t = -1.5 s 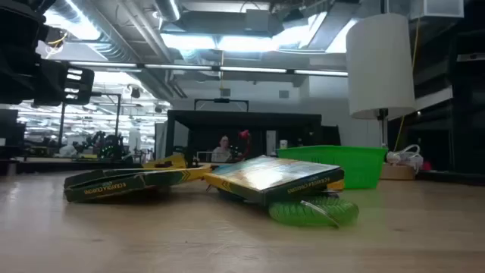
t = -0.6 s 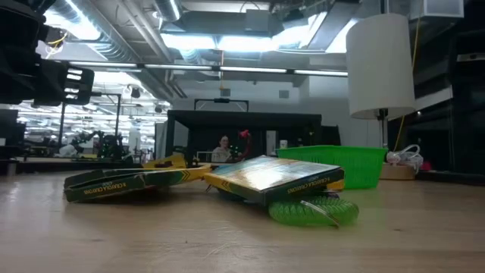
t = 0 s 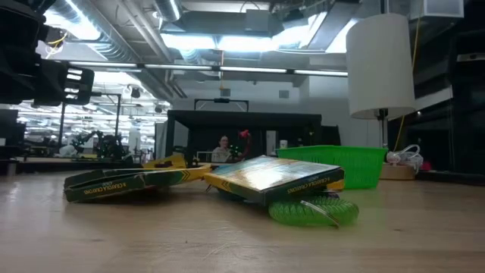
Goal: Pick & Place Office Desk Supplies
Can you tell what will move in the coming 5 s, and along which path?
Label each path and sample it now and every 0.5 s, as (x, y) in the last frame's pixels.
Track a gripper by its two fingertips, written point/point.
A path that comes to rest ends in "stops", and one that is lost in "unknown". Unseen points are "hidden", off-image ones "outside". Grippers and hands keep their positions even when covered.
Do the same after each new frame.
robot's left gripper: (67, 108)/(45, 107) (67, 108)/(45, 107) (82, 108)/(65, 112) (95, 101)/(81, 107) (69, 68)/(46, 66) (88, 21)/(69, 10) (118, 49)/(110, 40) (119, 51)/(111, 43) (111, 50)/(100, 42) (100, 66)/(86, 59) (98, 73)/(84, 68)
robot's right gripper: outside outside outside outside/(411, 1) outside/(393, 12) (402, 3)/(390, 16) (387, 7)/(378, 22) (324, 6)/(319, 20) (244, 7)/(248, 25) (209, 51)/(225, 76) (232, 125)/(265, 155)

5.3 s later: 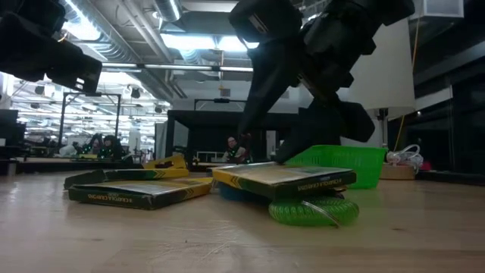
yellow and green crayon box: (282, 179) (282, 177) (282, 178) (265, 178) (237, 128) hidden hidden (480, 27) hidden hidden hidden
green coil keychain: (314, 212) (314, 212) (314, 212) (304, 208) (300, 209) stops
blue strap: (250, 188) (250, 188) (250, 188) (254, 186) (252, 178) (250, 175) stops
robot's left gripper: (99, 75)/(84, 69) (99, 77)/(85, 71) (98, 81)/(84, 76) (97, 85)/(83, 79) (96, 86)/(83, 80) (96, 86)/(82, 80) (96, 86)/(82, 80) (96, 83)/(82, 77) stops
robot's right gripper: (242, 133)/(276, 161) (245, 116)/(278, 142) (271, 134)/(308, 157) (250, 167)/(284, 187) (247, 143)/(251, 146) (187, 2)/(191, 7) (262, 13)/(266, 17) outside outside outside outside

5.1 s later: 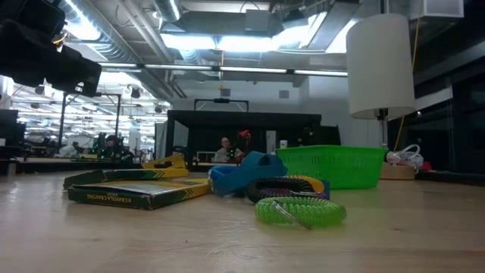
robot's left gripper: (98, 82)/(84, 78) (97, 86)/(83, 81) (96, 87)/(82, 82) (98, 90)/(84, 86) (97, 92)/(83, 88) (96, 95)/(82, 92) (92, 101)/(77, 97) (93, 99)/(78, 94) (91, 103)/(77, 99) (91, 103)/(77, 99) (98, 92)/(85, 87)

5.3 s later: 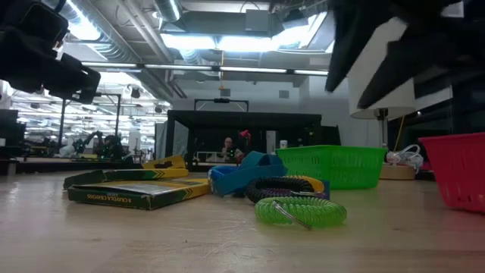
yellow and green crayon box: (141, 193) (141, 193) (141, 193) (141, 193) (141, 193) (141, 193) (137, 193) (133, 195) (139, 195) (145, 194) (162, 194)
yellow and green crayon box: (127, 175) (127, 175) (127, 175) (127, 175) (127, 175) (132, 174) (145, 172) (144, 171) (137, 173) (130, 174) (115, 178)
orange coil keychain: (300, 185) (300, 185) (300, 185) (300, 185) (303, 186) (313, 187) (315, 187) (321, 189) (318, 190) (315, 191) (314, 193)
robot's left gripper: (96, 92)/(82, 87) (86, 117)/(73, 113) (92, 154)/(83, 152) (105, 156)/(101, 156) (114, 163)/(111, 163) (130, 179)/(128, 179) (142, 182)/(140, 182) (145, 184)/(143, 184) (144, 185)/(142, 185) (140, 180)/(138, 180) (137, 176)/(135, 175)
robot's right gripper: (333, 94)/(363, 110) (203, 24)/(224, 50) (156, 74)/(176, 98) (155, 95)/(175, 118) (147, 125)/(168, 148) (165, 150)/(187, 171) (166, 154)/(189, 174) (158, 150)/(182, 173) (153, 146)/(179, 173) (170, 159)/(196, 182) (159, 145)/(180, 167)

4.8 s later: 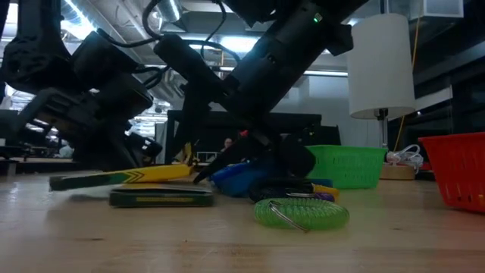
yellow and green crayon box: (123, 177) (102, 180) (116, 174) (117, 168) (125, 126) (244, 56) (278, 14) (348, 22) (344, 26) (317, 26) (290, 27)
robot's right gripper: (172, 158)/(195, 179) (161, 152)/(180, 170) (176, 168)/(187, 177) (170, 159)/(171, 159) (172, 108)/(172, 108) (266, 30)/(266, 30) outside outside outside (323, 35)/(323, 35) (292, 19)/(292, 19)

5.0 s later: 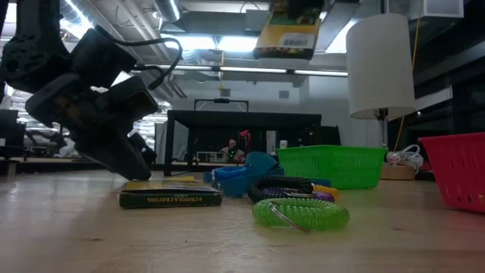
yellow and green crayon box: (170, 194) (170, 194) (170, 194) (170, 194) (170, 194) (170, 194) (170, 194) (170, 194) (170, 194) (167, 195) (157, 198)
yellow and green crayon box: (290, 27) (341, 46) (392, 75) (444, 119) (444, 124) (465, 114) hidden hidden hidden hidden hidden
robot's left gripper: (141, 172)/(139, 170) (149, 145)/(147, 142) (185, 105)/(184, 102) (217, 84)/(217, 81) (216, 89)/(216, 86) (213, 94)/(212, 92) (212, 95)/(212, 92) (213, 99)/(213, 95) (214, 103)/(214, 94) (176, 177)/(179, 174) (173, 178)/(174, 165)
robot's right gripper: (292, 19)/(292, 19) (322, 46)/(322, 46) (375, 61)/(375, 61) (418, 105)/(418, 105) (417, 112)/(417, 112) (437, 100)/(437, 100) outside outside outside outside/(449, 41) outside/(430, 46)

